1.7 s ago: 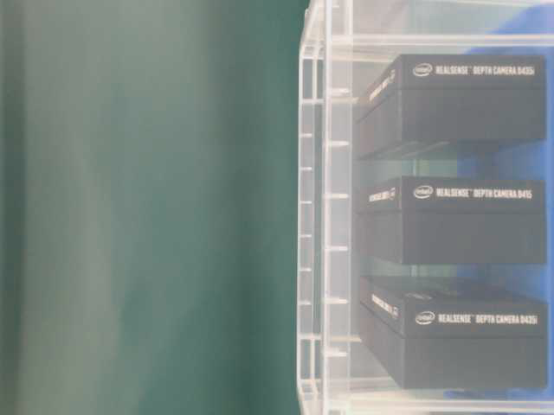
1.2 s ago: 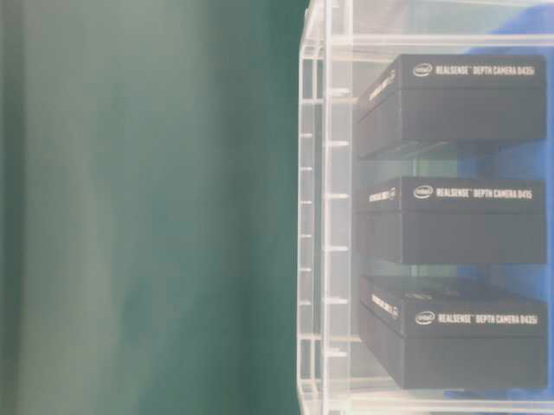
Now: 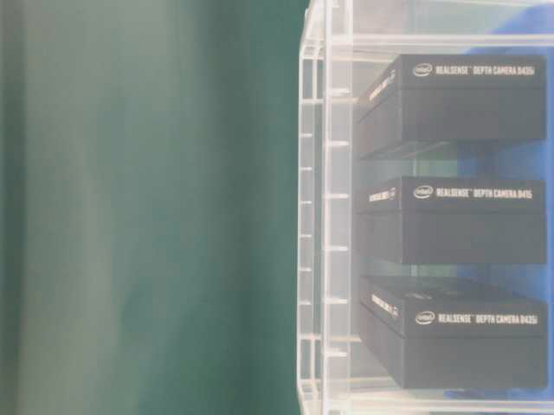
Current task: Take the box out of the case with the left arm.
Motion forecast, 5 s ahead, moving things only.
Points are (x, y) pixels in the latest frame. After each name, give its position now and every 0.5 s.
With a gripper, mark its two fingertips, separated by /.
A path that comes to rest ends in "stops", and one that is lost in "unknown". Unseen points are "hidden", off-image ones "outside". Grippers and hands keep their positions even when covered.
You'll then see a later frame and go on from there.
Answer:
robot's left gripper: outside outside outside outside outside outside outside outside outside/(175, 376) (198, 348)/(180, 243) (217, 285)/(199, 178)

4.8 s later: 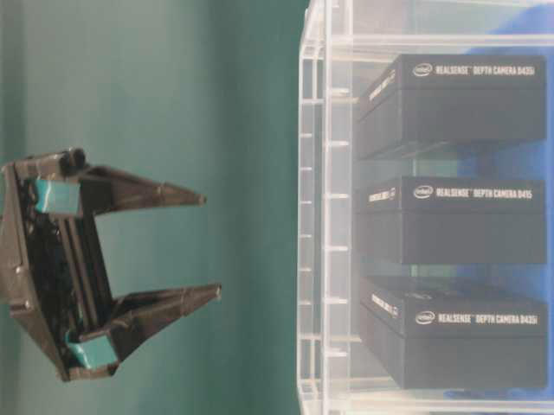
robot's left gripper: (213, 297)/(196, 191) (229, 283)/(214, 175) (237, 279)/(223, 171) (239, 278)/(225, 171) (245, 276)/(232, 170) (246, 276)/(233, 170) (301, 261)/(296, 155) (345, 266)/(342, 163) (368, 270)/(365, 169) (394, 273)/(390, 172) (405, 276)/(401, 176)

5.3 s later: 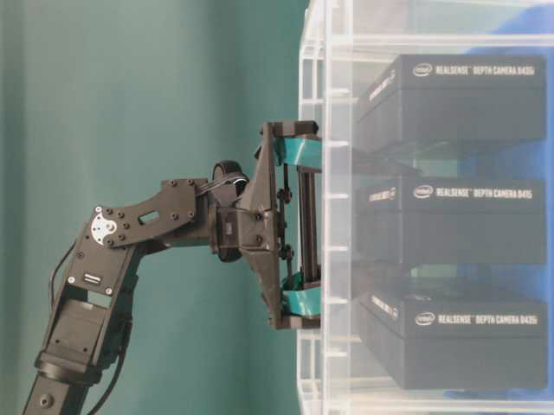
black RealSense D415 box: (452, 220) (452, 219) (431, 237) (310, 226) (214, 227) (215, 230) (213, 230) (214, 233) (216, 238) (171, 274) (125, 309)
robot's left gripper: (411, 267)/(410, 168) (411, 252)/(409, 190) (400, 262)/(399, 199) (274, 257)/(271, 193) (188, 258)/(184, 195) (188, 260)/(184, 196) (187, 259)/(183, 194) (186, 259)/(182, 193) (183, 261)/(180, 194) (141, 270)/(133, 181) (76, 336)/(62, 205)

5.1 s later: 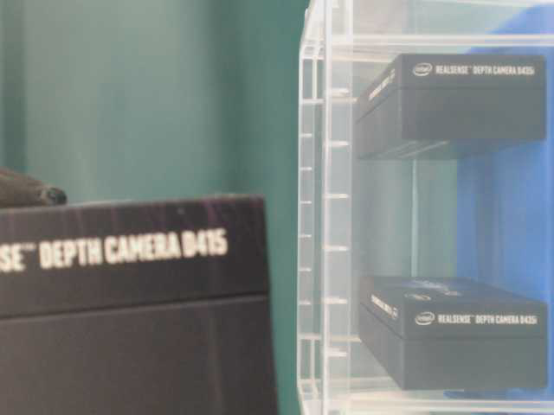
black RealSense D415 box: (117, 316) (254, 312) (390, 309) (504, 306) (513, 304) (521, 301) (531, 271) stops
robot's left gripper: (68, 346)/(53, 210) (109, 342)/(95, 206) (370, 347)/(360, 214) outside outside outside outside outside/(549, 199) (328, 386)/(294, 205) (271, 397)/(235, 225) outside

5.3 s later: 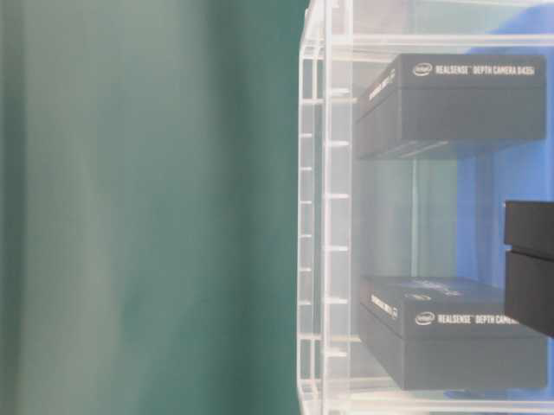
robot's left gripper: outside outside outside outside outside outside (232, 387)/(223, 295) (239, 373)/(232, 276) (240, 373)/(232, 276) (242, 374)/(235, 277) (267, 376)/(262, 279)

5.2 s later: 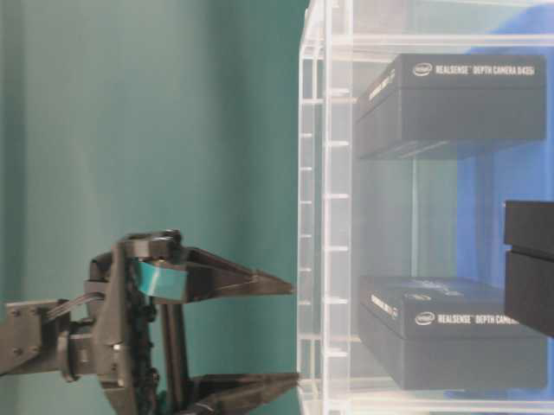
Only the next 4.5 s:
black RealSense D435i box: (453, 333) (453, 333) (453, 333) (453, 333) (452, 333) (446, 328) (408, 317) (291, 321) (172, 331) (169, 335)
robot's left gripper: (289, 379)/(284, 283) (359, 369)/(358, 275) (394, 375)/(394, 282) (403, 362)/(399, 270) (405, 348)/(402, 284) (403, 348)/(399, 284) (351, 339)/(349, 274) (237, 346)/(231, 280) (148, 354)/(140, 287) (142, 359)/(135, 292)

